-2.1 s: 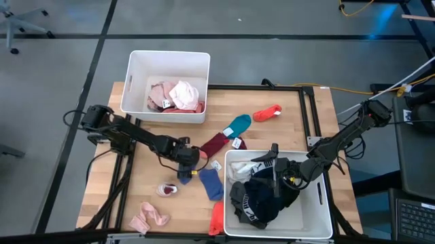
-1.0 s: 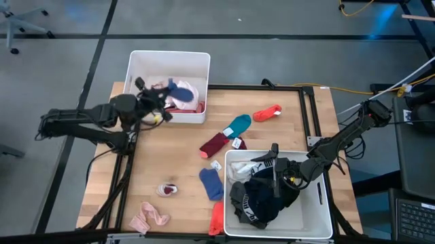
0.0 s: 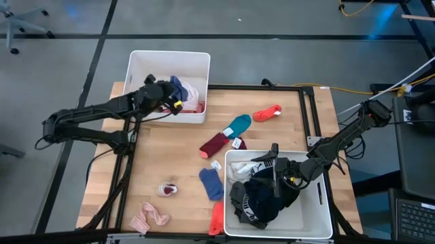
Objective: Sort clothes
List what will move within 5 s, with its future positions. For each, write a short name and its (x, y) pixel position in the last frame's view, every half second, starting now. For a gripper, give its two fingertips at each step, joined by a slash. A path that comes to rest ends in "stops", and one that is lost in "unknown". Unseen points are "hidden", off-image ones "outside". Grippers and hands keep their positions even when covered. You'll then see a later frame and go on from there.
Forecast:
blue sock: (175, 89) (172, 91) (170, 93) (167, 95) (167, 95) (167, 95) (167, 95) (167, 95) (167, 95) hidden (167, 95)
blue sock with tag: (211, 183) (211, 183) (211, 183) (211, 183) (211, 183) (211, 182) (208, 173) (192, 136) (176, 100) (174, 91) (172, 91)
robot's left gripper: (174, 83)/(180, 90) (192, 114)/(193, 123) (200, 149)/(198, 159) (200, 163)/(200, 171) (205, 171)/(205, 178) (205, 174)/(205, 175) (204, 168)/(204, 168) (191, 122)/(191, 122) (168, 85)/(168, 85) (169, 83)/(171, 85) (174, 85)/(181, 93)

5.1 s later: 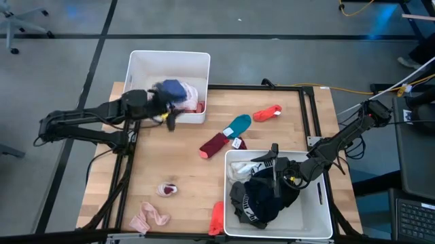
maroon sock: (213, 146) (213, 146) (213, 146) (212, 144) (206, 138) (199, 131) (185, 112) (173, 99) (169, 103) stops
robot's left gripper: (185, 98)/(189, 107) (200, 137)/(200, 146) (205, 141)/(207, 149) (204, 145)/(205, 150) (205, 149)/(205, 150) (201, 143)/(201, 143) (180, 110)/(180, 110) (167, 90)/(168, 91) (169, 89)/(175, 95) (174, 101)/(180, 108) (181, 114)/(183, 123)
robot's right gripper: (251, 178)/(251, 161) (251, 178)/(251, 161) (251, 178)/(251, 161) (251, 178)/(251, 161) (251, 178)/(251, 161) (251, 178)/(251, 161) (251, 178)/(251, 161) (248, 170)/(249, 154) (237, 127)/(244, 112) (226, 105)/(232, 92) (219, 106)/(224, 93)

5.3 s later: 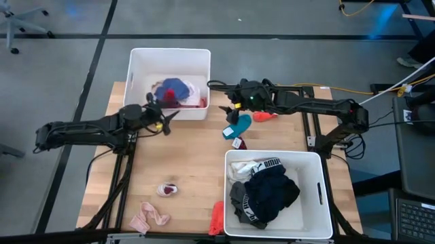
maroon sock with tag: (240, 146) (240, 146) (240, 146) (240, 146) (236, 146) (227, 148) (219, 144) (216, 142) (215, 139) (204, 132) (187, 91)
robot's right gripper: (219, 107)/(225, 94) (226, 117)/(229, 104) (225, 128)/(226, 115) (233, 140)/(232, 128) (239, 151)/(235, 140) (230, 142)/(228, 131) (219, 140)/(218, 127) (222, 148)/(220, 138) (217, 139)/(217, 138) (209, 132)/(208, 131) (189, 94)/(190, 92)

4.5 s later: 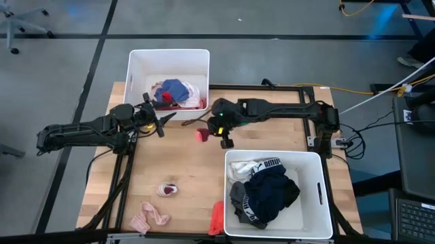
maroon sock: (166, 101) (166, 101) (166, 101) (166, 101) (166, 101) (166, 101) (166, 101) (165, 101) (160, 103) (159, 105) (158, 106)
maroon sock with tag: (205, 135) (188, 94) (186, 86) (192, 96) (199, 97) stops
teal sock: (235, 119) (235, 119) (235, 119) (235, 119) (235, 119) (235, 119) (235, 119) (235, 120) (235, 120) (215, 98) (196, 79)
robot's right gripper: (210, 134)/(210, 133) (190, 96)/(190, 94) (188, 89)/(189, 87) (190, 94)/(194, 82) (211, 111)/(215, 98) (227, 123)/(231, 111) (223, 131)/(228, 121) (226, 133)/(230, 123) (231, 128)/(231, 127) (223, 105)/(224, 104) (198, 75)/(198, 75)

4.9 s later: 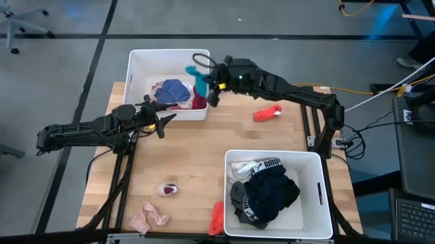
teal sock: (198, 79) (184, 74) (186, 85) (187, 88) stops
bright red sock: (267, 113) (267, 113) (267, 113) (267, 113) (267, 113) (267, 113) hidden hidden (265, 114) (254, 115) (233, 114)
robot's right gripper: (202, 77)/(202, 77) (187, 74)/(188, 73) (189, 82)/(189, 82) (191, 88)/(193, 84) (211, 96)/(218, 85) (254, 111)/(262, 102) (263, 117)/(272, 113) (263, 112)/(272, 110) (263, 114)/(269, 113) (253, 116)/(253, 115) (230, 114)/(230, 113)

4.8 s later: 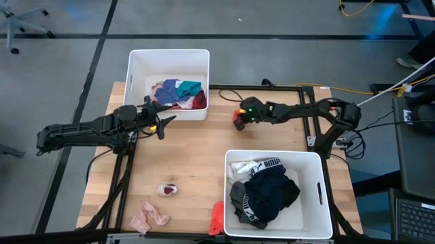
bright red sock: (239, 117) (223, 109) (207, 101) (195, 93) (190, 85) (190, 96) stops
robot's left gripper: (173, 108)/(176, 116) (173, 108)/(176, 117) (173, 108)/(176, 117) (173, 108)/(176, 117) (173, 108)/(176, 117) (173, 109)/(176, 117) (173, 111)/(176, 119) (181, 122)/(181, 131) (197, 154)/(195, 164) (208, 185)/(206, 195) (217, 205)/(214, 215)
robot's right gripper: (238, 115)/(239, 114) (217, 113)/(218, 113) (205, 108)/(205, 107) (195, 88)/(196, 87) (190, 83)/(191, 80) (188, 94)/(194, 81) (196, 128)/(197, 113) (211, 138)/(212, 123) (233, 147)/(237, 133) (241, 161)/(247, 147) (238, 167)/(244, 152)

